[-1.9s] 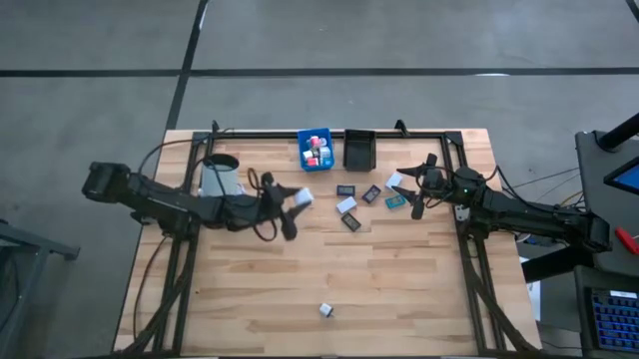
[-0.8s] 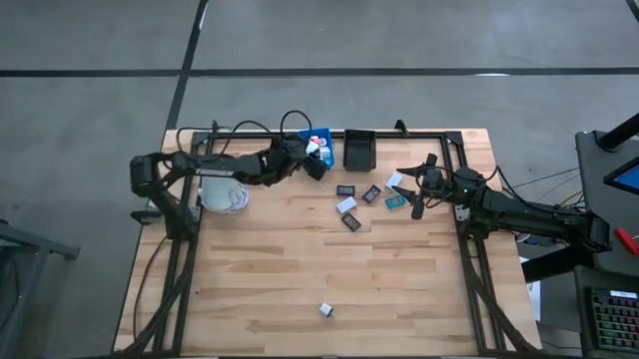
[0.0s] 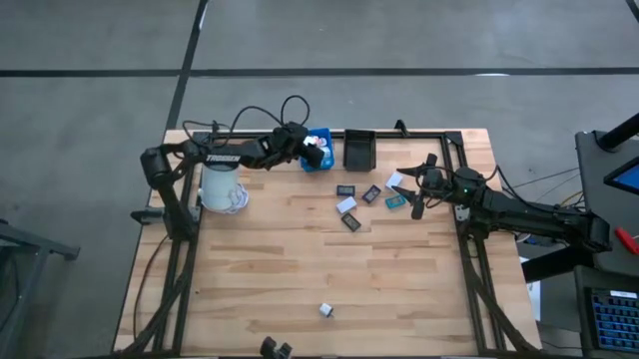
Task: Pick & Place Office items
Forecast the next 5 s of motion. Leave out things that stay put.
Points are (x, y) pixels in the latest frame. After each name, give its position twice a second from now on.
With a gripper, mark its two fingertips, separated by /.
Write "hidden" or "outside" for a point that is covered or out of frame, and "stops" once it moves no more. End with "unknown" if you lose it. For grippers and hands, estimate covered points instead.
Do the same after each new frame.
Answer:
robot's left gripper: (306, 140)/(315, 145) (304, 140)/(314, 146) (305, 145)/(315, 150) (307, 144)/(317, 150) (312, 144)/(321, 152) (324, 174)/(328, 188) (325, 233)/(322, 250) (314, 267)/(307, 284) (324, 275)/(318, 292) (332, 295)/(324, 310) (329, 305)/(320, 320)

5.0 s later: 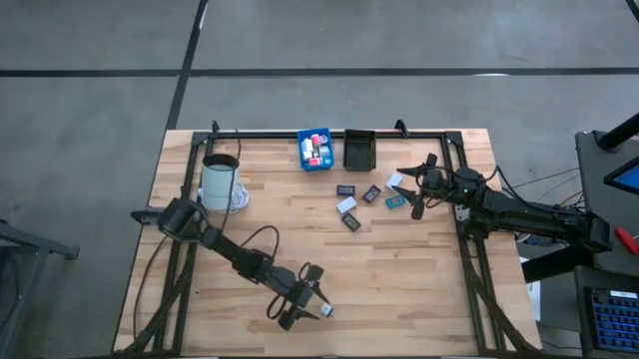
small white bottle with dark tip: (326, 310) (326, 310) (326, 310) (326, 310) (326, 310) (326, 310) (327, 310) (333, 295) (330, 255) (317, 204) (307, 165)
robot's left gripper: (329, 305)/(320, 320) (332, 306)/(324, 321) (332, 306)/(323, 321) (331, 307)/(324, 320) (330, 309)/(325, 317) (330, 308)/(325, 317) (331, 308)/(326, 317) (336, 299)/(332, 309) (335, 253)/(336, 264) (316, 199)/(321, 209) (306, 160)/(312, 167)

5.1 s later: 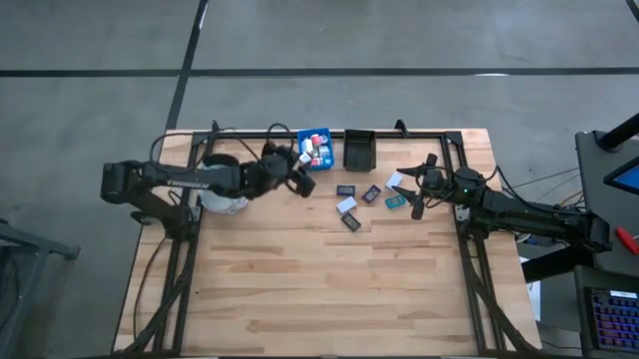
small white bottle with dark tip: (306, 158) (308, 147) (316, 151) (316, 151) (314, 151) (312, 152) (312, 152) (312, 152) (315, 152) stops
robot's left gripper: (304, 155)/(310, 162) (304, 146)/(311, 152) (314, 149)/(320, 155) (315, 149)/(321, 155) (312, 150)/(318, 157) (309, 153)/(315, 159) (308, 151)/(316, 160) (308, 151)/(316, 160) (309, 144)/(318, 154) (320, 157)/(326, 171) (329, 211)/(328, 230)

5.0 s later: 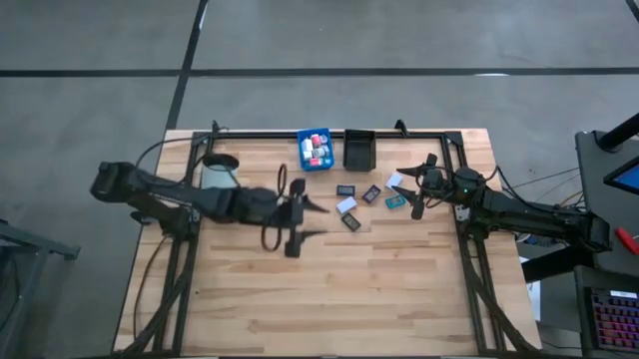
robot's left gripper: (329, 211)/(328, 230) (290, 253)/(285, 273) (250, 244)/(243, 262) (239, 242)/(233, 260) (238, 243)/(233, 260) (243, 239)/(239, 256) stops
robot's right gripper: (392, 186)/(396, 171) (392, 186)/(396, 171) (392, 186)/(396, 171) (392, 186)/(396, 171) (392, 186)/(396, 171) (392, 186)/(396, 171) (392, 186)/(396, 171) (392, 185)/(397, 170) (392, 185)/(396, 172) (392, 193)/(396, 179) (393, 197)/(398, 184)

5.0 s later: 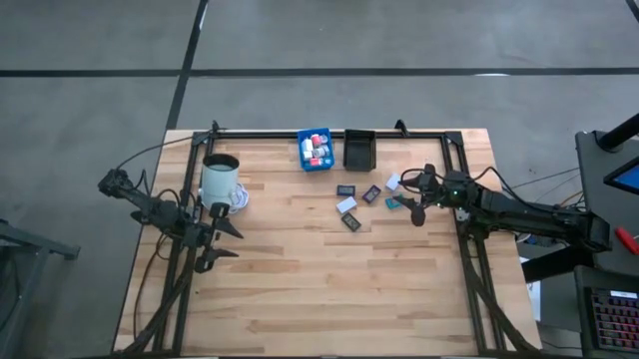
robot's right gripper: (393, 197)/(398, 184) (393, 194)/(399, 184) (390, 200)/(395, 182) (398, 202)/(400, 183) (399, 209)/(395, 190) (399, 210)/(395, 192) (398, 212)/(394, 194) (398, 211)/(394, 194) (397, 209)/(394, 196) stops

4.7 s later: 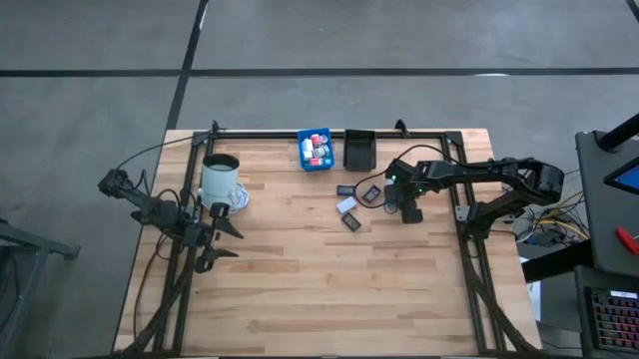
small teal box: (394, 201) (387, 190) (379, 179) (370, 167) (359, 153) (358, 154) (357, 154) (357, 156) stops
robot's right gripper: (396, 205)/(394, 198) (396, 205)/(394, 198) (390, 199)/(389, 191) (372, 174)/(372, 165) (363, 157)/(363, 149) (360, 161)/(360, 153) (356, 161)/(356, 154) (361, 162)/(361, 155) (360, 168)/(360, 161) stops

